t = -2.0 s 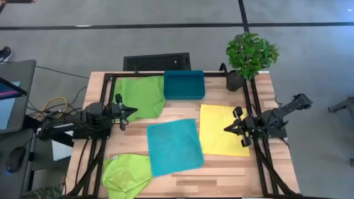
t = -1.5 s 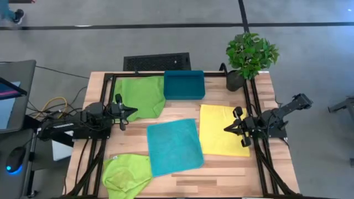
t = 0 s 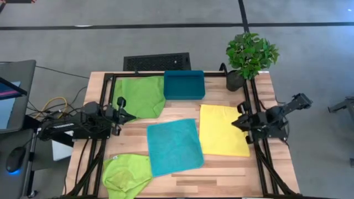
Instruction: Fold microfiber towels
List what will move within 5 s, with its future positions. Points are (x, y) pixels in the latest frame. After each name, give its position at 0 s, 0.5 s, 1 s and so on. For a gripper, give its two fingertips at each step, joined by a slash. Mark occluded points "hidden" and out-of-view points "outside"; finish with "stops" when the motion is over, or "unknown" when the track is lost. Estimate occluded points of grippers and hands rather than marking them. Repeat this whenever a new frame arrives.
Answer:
robot's left gripper: (136, 117)/(136, 117) (137, 115)/(137, 115) (140, 110)/(140, 110) (150, 112)/(150, 112) (150, 116)/(150, 116) (150, 118)/(150, 118) stops
robot's right gripper: (233, 123)/(232, 122) (238, 119)/(237, 118) (233, 116)/(233, 116) (228, 116)/(228, 116) (218, 117)/(218, 116) (206, 120)/(208, 115) (192, 117)/(196, 113) (191, 124)/(195, 119) stops

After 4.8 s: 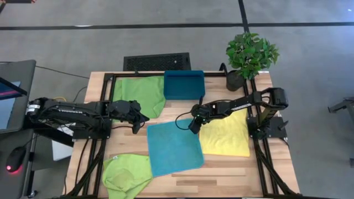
robot's left gripper: (150, 119)/(150, 119) (148, 119)/(148, 119) (144, 118)/(146, 120) (143, 126)/(146, 128) (144, 127)/(147, 130) (144, 126)/(147, 129) (150, 125)/(150, 125) (153, 129)/(153, 129) (153, 144)/(153, 144) (157, 158)/(157, 158) (157, 167)/(157, 167)
robot's right gripper: (192, 126)/(195, 121) (190, 122)/(190, 122) (190, 120)/(190, 120) (189, 120)/(189, 120) (189, 120)/(189, 119) (189, 120)/(189, 119) (189, 118)/(189, 118) (189, 118)/(189, 118) (194, 126)/(194, 125) (195, 136)/(195, 136) (200, 145)/(200, 145)

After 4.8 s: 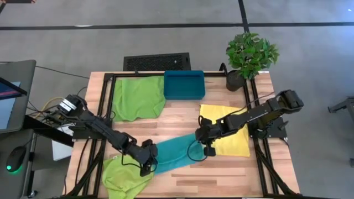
teal microfiber towel: (177, 153) (177, 154) (177, 153) (178, 153) (178, 153) (178, 153) (178, 153) (181, 151) (185, 148) (188, 148) (189, 147)
robot's left gripper: (158, 164)/(158, 164) (157, 166)/(157, 166) (157, 164)/(157, 168) (157, 155)/(158, 160) (151, 144)/(154, 148) (151, 149)/(154, 154) (154, 152)/(154, 152) (164, 149)/(165, 149) (173, 140)/(173, 140) (188, 139)/(188, 139) (192, 134)/(192, 134)
robot's right gripper: (198, 143)/(198, 142) (201, 146)/(201, 145) (201, 147)/(200, 144) (201, 149)/(200, 140) (200, 148)/(198, 139) (200, 148)/(198, 139) (201, 147)/(199, 139) (202, 145)/(201, 137) (203, 145)/(202, 137) stops

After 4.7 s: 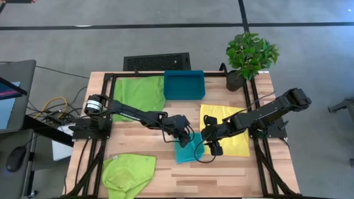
robot's left gripper: (191, 137)/(191, 137) (192, 134)/(192, 134) (194, 133)/(195, 134) (194, 133)/(195, 137) (173, 134)/(176, 138) (172, 142)/(176, 145) (175, 141)/(178, 144) (173, 142)/(177, 145) (174, 141)/(177, 144) (176, 140)/(179, 142) (179, 141)/(182, 143)

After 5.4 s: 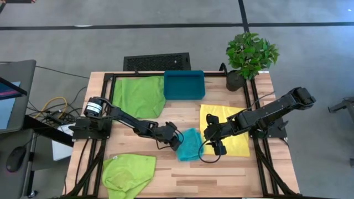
teal microfiber towel: (189, 145) (188, 143) (188, 125) (190, 104) (190, 93) (186, 80) (185, 78) (188, 79) (188, 82) (192, 83) (188, 84)
robot's left gripper: (179, 140)/(180, 141) (179, 136)/(179, 136) (182, 120)/(182, 120) (185, 100)/(185, 100) (186, 86)/(186, 86) (180, 71)/(180, 71) (182, 74)/(182, 74) (184, 76)/(184, 76) (186, 78)/(186, 78) (189, 81)/(189, 81) (182, 79)/(182, 79)
robot's right gripper: (206, 144)/(205, 136) (206, 144)/(205, 136) (205, 141)/(204, 132) (203, 133)/(203, 124) (202, 131)/(203, 122) (202, 131)/(203, 122) (202, 129)/(203, 121) (202, 128)/(203, 120) (203, 127)/(204, 119) (202, 123)/(204, 115) (203, 120)/(205, 112)

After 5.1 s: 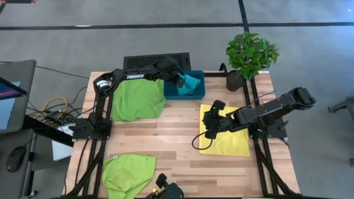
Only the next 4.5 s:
robot's left gripper: (180, 79)/(180, 79) (178, 79)/(179, 80) (175, 74)/(179, 77) (180, 80)/(182, 84) (178, 80)/(181, 84) (174, 77)/(176, 82) (172, 80)/(175, 85) stops
robot's right gripper: (203, 120)/(205, 112) (203, 120)/(205, 112) (203, 120)/(205, 112) (203, 120)/(205, 112) (198, 108)/(200, 101) (191, 88)/(194, 83) (186, 83)/(191, 79) (186, 83)/(191, 79) stops

